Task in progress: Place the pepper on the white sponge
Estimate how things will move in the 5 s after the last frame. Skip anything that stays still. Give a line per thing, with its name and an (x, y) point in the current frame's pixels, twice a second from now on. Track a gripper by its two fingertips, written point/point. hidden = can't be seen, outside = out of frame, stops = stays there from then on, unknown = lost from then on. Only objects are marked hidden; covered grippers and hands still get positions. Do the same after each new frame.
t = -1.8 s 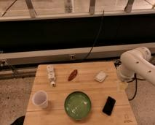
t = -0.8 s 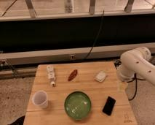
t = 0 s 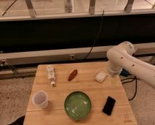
robot's right gripper: (111, 85)/(106, 68) (105, 82)/(98, 66) (101, 79)/(92, 64) (96, 77)/(87, 63) (93, 76)/(83, 63) (90, 75)/(79, 63) (87, 74)/(76, 64) (85, 74)/(74, 65) (84, 76)/(72, 68) (83, 77)/(71, 70) (81, 77)/(69, 71)

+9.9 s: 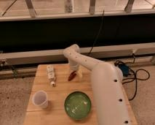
dark red pepper: (73, 75) (73, 76) (73, 76) (72, 76) (72, 77) (72, 77) (74, 77) (79, 76) (87, 76) (93, 76) (95, 77)
robot's right gripper: (80, 77)/(69, 73) (79, 77)/(70, 74) (76, 76)/(73, 75) (73, 75)/(73, 75) (73, 75)/(72, 75) (73, 76)/(72, 75) (75, 75)/(74, 75) (80, 74)/(79, 74) (88, 75)/(87, 74) (95, 76)/(94, 75) (96, 76)/(95, 75)

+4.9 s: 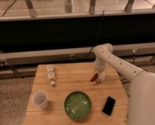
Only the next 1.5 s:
robot's right gripper: (96, 76)/(95, 75) (100, 77)/(94, 74) (103, 79)/(91, 71) (104, 78)/(91, 71)

